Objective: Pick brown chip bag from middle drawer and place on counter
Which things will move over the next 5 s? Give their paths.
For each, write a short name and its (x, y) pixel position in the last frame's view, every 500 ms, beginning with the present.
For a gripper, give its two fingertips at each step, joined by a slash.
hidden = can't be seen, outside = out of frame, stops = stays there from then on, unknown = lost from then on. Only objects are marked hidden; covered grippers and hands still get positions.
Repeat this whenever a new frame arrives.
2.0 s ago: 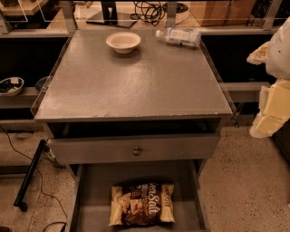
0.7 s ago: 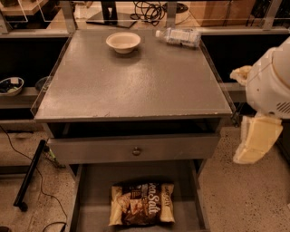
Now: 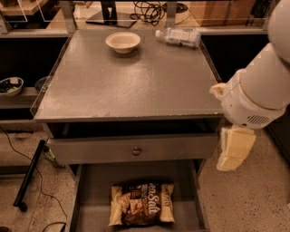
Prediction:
robot gripper: (221, 169)/(212, 90) (220, 173)/(209, 98) (214, 192)/(203, 117) (208, 211)/(196, 136) (206, 216)/(194, 143) (196, 216)/(183, 147) (187, 211)/(175, 145) (185, 214)/(173, 150) (179, 216)/(166, 155) (173, 219)/(160, 161) (168, 221)/(156, 166)

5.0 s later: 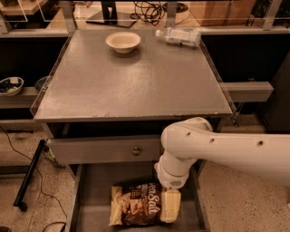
robot gripper: (168, 221)/(156, 166) (166, 222)/(157, 172) (165, 225)/(159, 176) (164, 227)/(160, 179) (161, 226)/(158, 179) (157, 225)/(155, 180) (156, 227)/(155, 182) (155, 228)/(154, 185) (154, 227)/(154, 185) stops

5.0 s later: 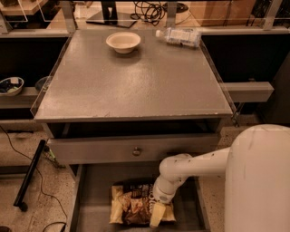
brown chip bag: (142, 204) (140, 206) (138, 208) (138, 210) (138, 210) (137, 210) (137, 208) (140, 206) (143, 205) (148, 204) (154, 202)
robot gripper: (154, 226)/(154, 187) (154, 220)/(154, 195) (153, 216)/(153, 201) (153, 214)/(153, 204) (153, 214)/(153, 204) (153, 213)/(153, 203) (153, 209)/(153, 199) (156, 207)/(156, 196) (160, 205)/(159, 194) (164, 203)/(164, 191) (172, 202)/(171, 188)

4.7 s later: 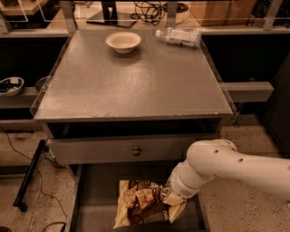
brown chip bag: (150, 203) (156, 201) (156, 197) (151, 193) (145, 191) (142, 181) (143, 168) (146, 160) (150, 150) (149, 135) (145, 119)
robot gripper: (166, 203)/(165, 190) (174, 201)/(173, 187) (174, 197)/(173, 182) (170, 192)/(169, 177) (165, 188)/(164, 171) (162, 177)/(161, 159) (163, 164)/(162, 147) (165, 157)/(164, 139) (169, 148)/(168, 130) (168, 132)/(167, 113) (165, 115)/(164, 96)

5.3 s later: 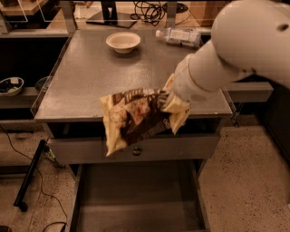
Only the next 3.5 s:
brown chip bag: (144, 114) (139, 102) (132, 97) (130, 93) (128, 88) (128, 87) (127, 87) (128, 90)
robot gripper: (164, 111)/(163, 91) (159, 98)/(157, 80) (151, 91)/(150, 74) (147, 89)/(147, 73) (144, 87)/(145, 71) (144, 87)/(144, 71) (143, 87)/(144, 71) (145, 91)/(145, 68)

